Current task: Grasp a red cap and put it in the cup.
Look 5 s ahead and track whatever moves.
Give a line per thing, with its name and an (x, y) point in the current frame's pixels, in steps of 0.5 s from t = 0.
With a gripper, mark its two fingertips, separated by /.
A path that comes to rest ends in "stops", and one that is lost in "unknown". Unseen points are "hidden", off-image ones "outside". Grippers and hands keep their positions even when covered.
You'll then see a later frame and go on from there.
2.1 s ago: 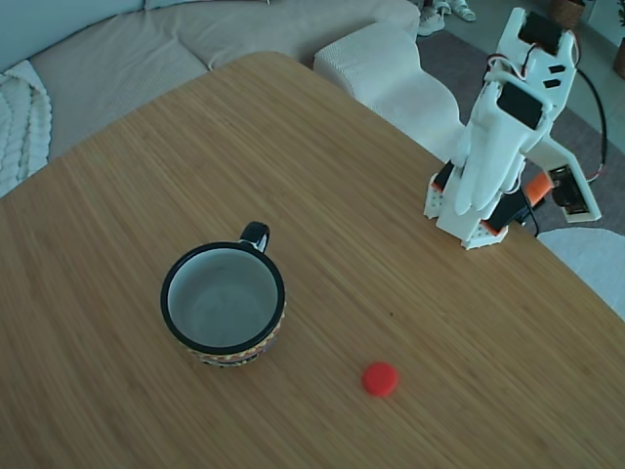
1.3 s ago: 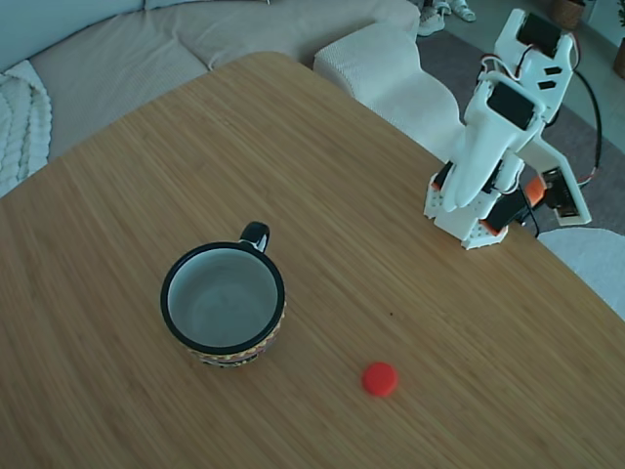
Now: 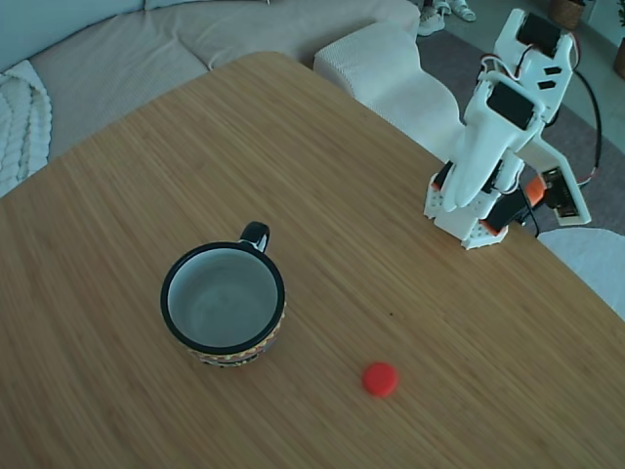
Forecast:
gripper: (454, 210)/(443, 218) (458, 203)/(446, 212) (439, 219)/(434, 219) (396, 259)/(405, 245) (370, 318)/(387, 288) (397, 364)/(407, 324) (396, 370)/(407, 329) (393, 364)/(403, 325) (394, 364)/(404, 326) (349, 350)/(369, 317) (360, 366)/(377, 330)

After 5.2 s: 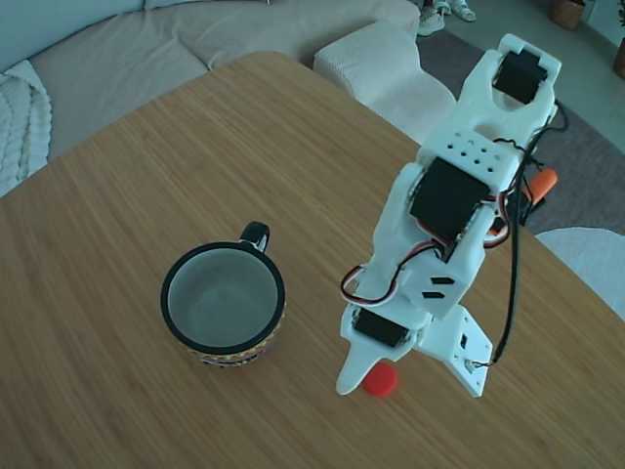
gripper: (355, 371)/(372, 335) (369, 373)/(382, 336) (367, 378)/(381, 341) (387, 392)/(395, 353) (386, 392)/(395, 354) (389, 384)/(398, 346) (390, 380)/(399, 342) (374, 375)/(387, 338) (371, 373)/(384, 336) (380, 378)/(391, 341) (380, 378)/(390, 343)

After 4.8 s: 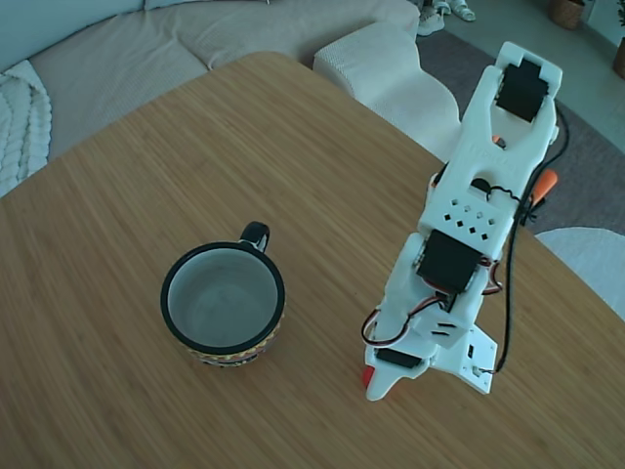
red bottle cap: (381, 377) (383, 367) (378, 365) (361, 360) (348, 353) (313, 319) (283, 294) (253, 268) (240, 275) (228, 277) (226, 283)
gripper: (380, 378)/(390, 341) (380, 378)/(386, 358) (380, 377)/(386, 356) (355, 373)/(364, 352) (344, 373)/(355, 351) (302, 329)/(319, 311) (267, 290)/(289, 277) (237, 261)/(261, 252) (226, 284)/(250, 274) (211, 281)/(236, 272) (208, 281)/(235, 271)

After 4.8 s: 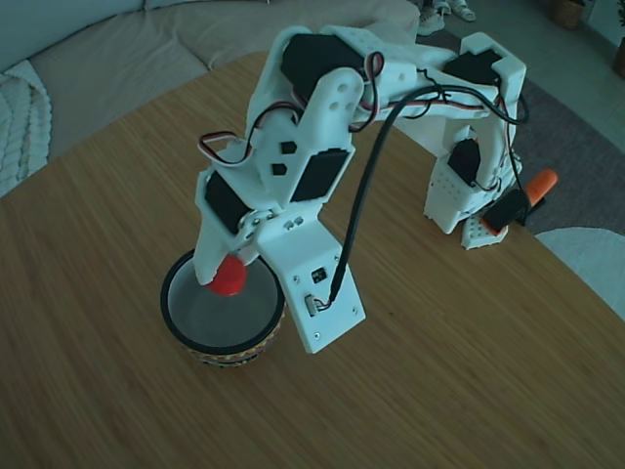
red bottle cap: (226, 276) (228, 299) (230, 323) stops
gripper: (211, 281)/(235, 272) (209, 281)/(252, 265) (237, 302)/(277, 280) (291, 305)/(324, 277) (332, 270)/(359, 244) (370, 231)/(389, 214) (405, 220)/(412, 206) (417, 248)/(417, 228) stops

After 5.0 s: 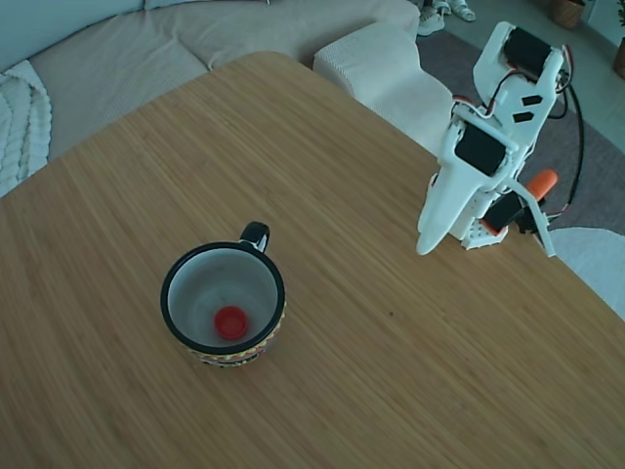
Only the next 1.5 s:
gripper: (419, 244)/(418, 232) (413, 245)/(416, 236) (400, 240)/(407, 234) (400, 240)/(407, 234)

